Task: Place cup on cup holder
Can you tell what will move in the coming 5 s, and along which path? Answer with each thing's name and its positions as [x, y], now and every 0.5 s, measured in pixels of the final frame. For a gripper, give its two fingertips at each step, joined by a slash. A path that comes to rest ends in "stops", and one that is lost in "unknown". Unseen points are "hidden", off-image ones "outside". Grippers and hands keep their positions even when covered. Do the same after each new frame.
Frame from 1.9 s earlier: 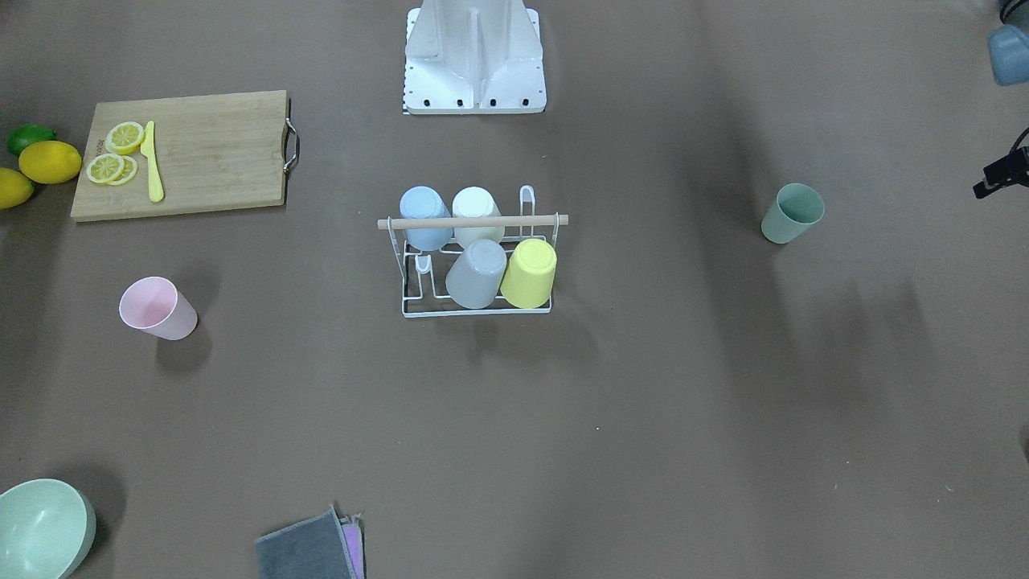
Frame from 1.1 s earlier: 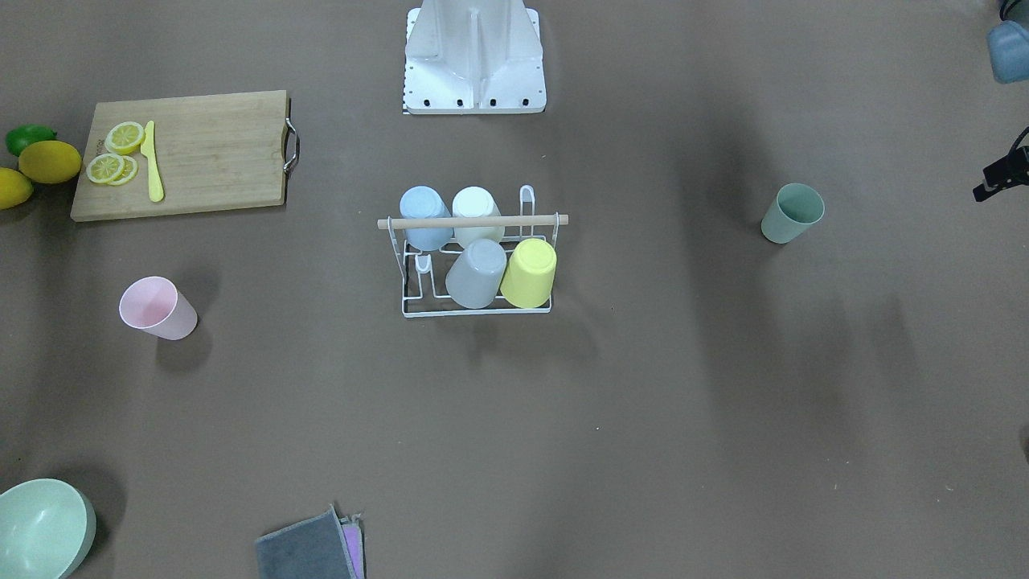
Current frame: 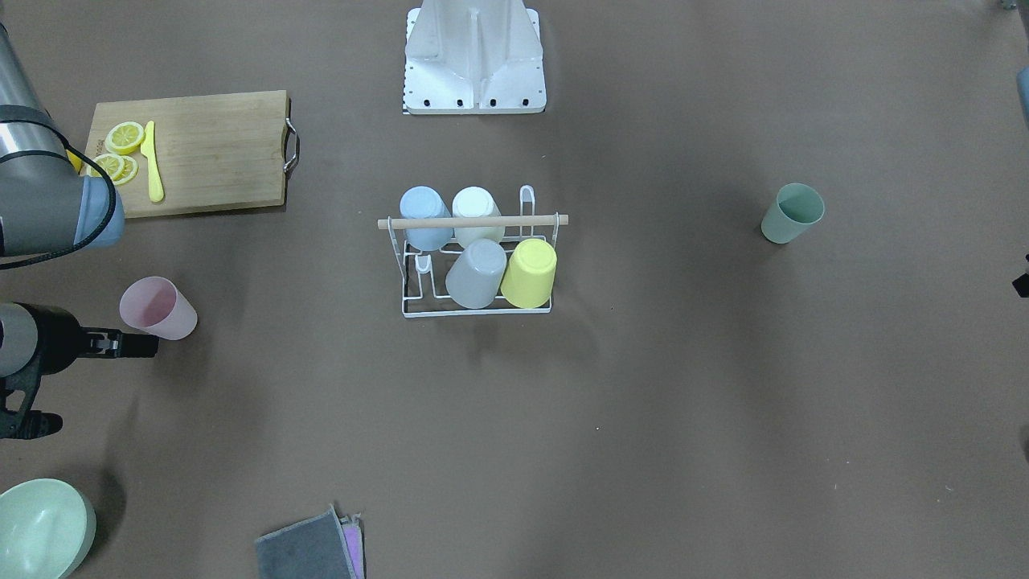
green cup: [793, 212] [793, 212] [793, 212] [793, 212] [793, 212] hidden hidden hidden hidden hidden [830, 267]
robot's left gripper: outside/[1020, 288] outside [1019, 311]/[949, 333] [927, 264]/[861, 276] [874, 250]/[813, 253] [845, 238]/[788, 238] [824, 228]/[769, 226] [817, 216]/[766, 213] [811, 212]/[774, 210] [810, 217]/[773, 219] [824, 267]/[786, 270]
robot's right gripper: [156, 346]/[92, 340] [165, 363]/[100, 361] [167, 353]/[101, 352] [169, 334]/[102, 337] [181, 322]/[115, 328] [180, 320]/[116, 325] [185, 317]/[122, 321] [187, 316]/[125, 320] [195, 312]/[135, 316] [197, 310]/[140, 313] [191, 310]/[145, 313]

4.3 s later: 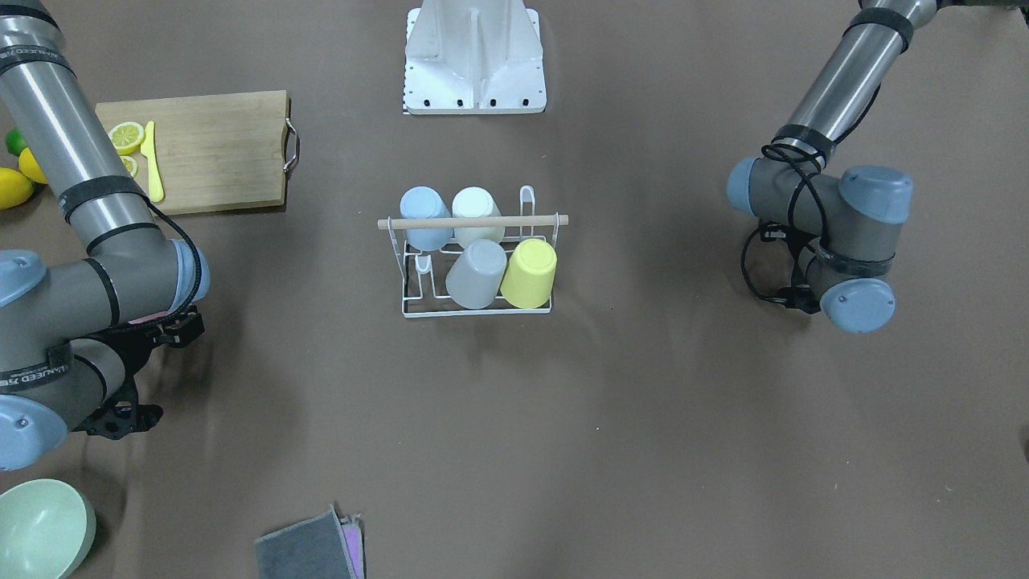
pink cup: [158, 307] hidden hidden [114, 337] [88, 306] [62, 276] [43, 253] [56, 251] [169, 253] [246, 248] [308, 239]
green cup: hidden hidden [837, 284] [860, 335] [856, 328] [852, 322] [807, 299] [671, 241] [592, 216] [553, 198] [529, 183]
robot's left gripper: [810, 211]/[772, 211] [815, 239]/[778, 241] [843, 306]/[805, 310] [870, 360]/[831, 368] [877, 391]/[841, 395] [912, 392]/[870, 374] [840, 343]/[789, 297] [685, 278]/[634, 234] [595, 246]/[550, 211] [555, 223]/[514, 192] [534, 207]/[494, 176]
robot's right gripper: [197, 311]/[138, 315] [193, 309]/[145, 312] [178, 321]/[131, 327] [151, 343]/[110, 364] [156, 342]/[132, 385] [103, 266]/[110, 330] [26, 220]/[49, 289] [39, 215]/[60, 280] [156, 223]/[174, 277] [253, 223]/[274, 271] [309, 211]/[332, 254]

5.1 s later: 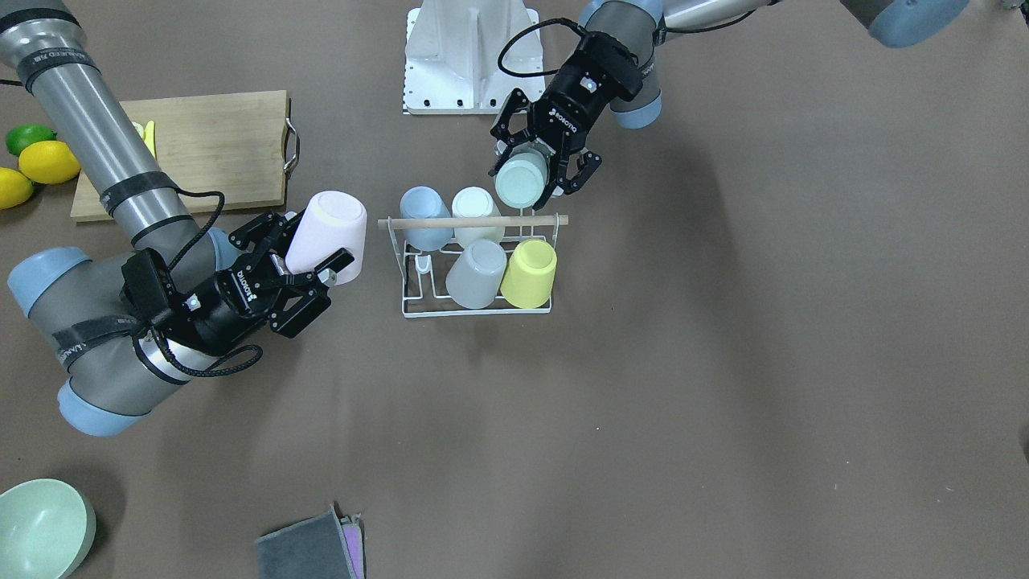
pink cup: [326, 236] [359, 234] [391, 232] [410, 228] [420, 224] [421, 224] [421, 224] [424, 243] [427, 263] stops
green cup: [523, 179] [526, 184] [530, 190] [530, 199] stops
robot's left gripper: [534, 207]/[494, 176] [537, 213]/[498, 185] [541, 219]/[502, 192] [546, 223]/[504, 195] [560, 224]/[504, 190] [595, 237]/[531, 202] [715, 293]/[636, 264] [877, 340]/[791, 320] [970, 339]/[886, 314] [994, 310]/[926, 290] [997, 274]/[935, 266]
robot's right gripper: [322, 209]/[345, 251] [363, 218]/[386, 257] [395, 210]/[421, 247] [414, 200]/[441, 236] [418, 201]/[445, 238] [419, 200]/[446, 237] [419, 201]/[445, 237] [412, 199]/[445, 246] [403, 204]/[436, 256] [341, 203]/[382, 276] [218, 230]/[270, 276]

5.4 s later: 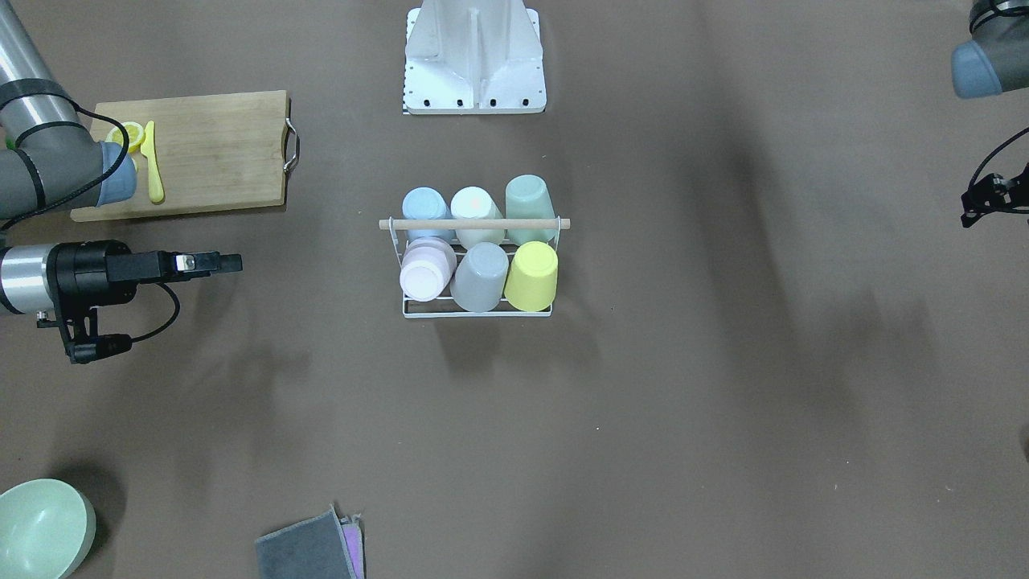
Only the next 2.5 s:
robot's left gripper: [1027, 228]/[966, 224] outside/[1000, 186] outside/[992, 193] outside/[985, 196] stops
robot's right gripper: [220, 262]/[244, 265] [197, 233]/[184, 226] [132, 190]/[99, 192] [9, 211]/outside outside outside

